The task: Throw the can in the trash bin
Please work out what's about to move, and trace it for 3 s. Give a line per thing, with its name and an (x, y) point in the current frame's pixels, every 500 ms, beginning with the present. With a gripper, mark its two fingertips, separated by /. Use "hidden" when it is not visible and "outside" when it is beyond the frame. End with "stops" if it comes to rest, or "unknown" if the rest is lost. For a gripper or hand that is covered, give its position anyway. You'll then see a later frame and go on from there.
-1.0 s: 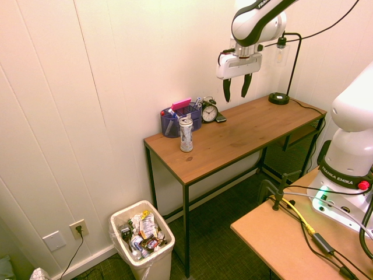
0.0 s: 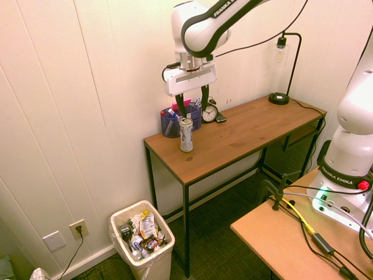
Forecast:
white drink can: (186, 135) (186, 135) (186, 135) (186, 135) (187, 131) (176, 121) (144, 114)
robot gripper: (185, 116)/(204, 110) (184, 135)/(202, 127) (181, 137)/(198, 130) (181, 136)/(196, 129) (184, 132)/(194, 127) (174, 123)/(183, 119) (141, 116)/(152, 111)

